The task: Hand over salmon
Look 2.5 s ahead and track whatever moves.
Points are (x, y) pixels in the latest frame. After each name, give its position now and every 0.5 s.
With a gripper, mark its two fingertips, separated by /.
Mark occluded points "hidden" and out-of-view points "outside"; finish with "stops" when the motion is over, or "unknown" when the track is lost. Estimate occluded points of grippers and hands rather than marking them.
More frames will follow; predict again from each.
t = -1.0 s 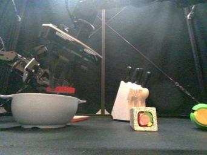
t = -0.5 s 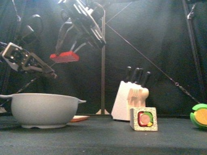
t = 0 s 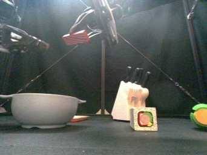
red striped toy salmon: (76, 38) (81, 31) (82, 28) (81, 26) (82, 28) (82, 30)
left gripper: (49, 45)/(47, 47) (64, 30)/(62, 37) (70, 26)/(70, 35) (74, 23)/(76, 35) (77, 26)/(81, 41) (78, 28)/(82, 40)
right gripper: (70, 34)/(85, 38) (75, 28)/(83, 37) (76, 25)/(81, 35) (75, 23)/(80, 33) (77, 25)/(82, 36) (78, 26)/(82, 37)

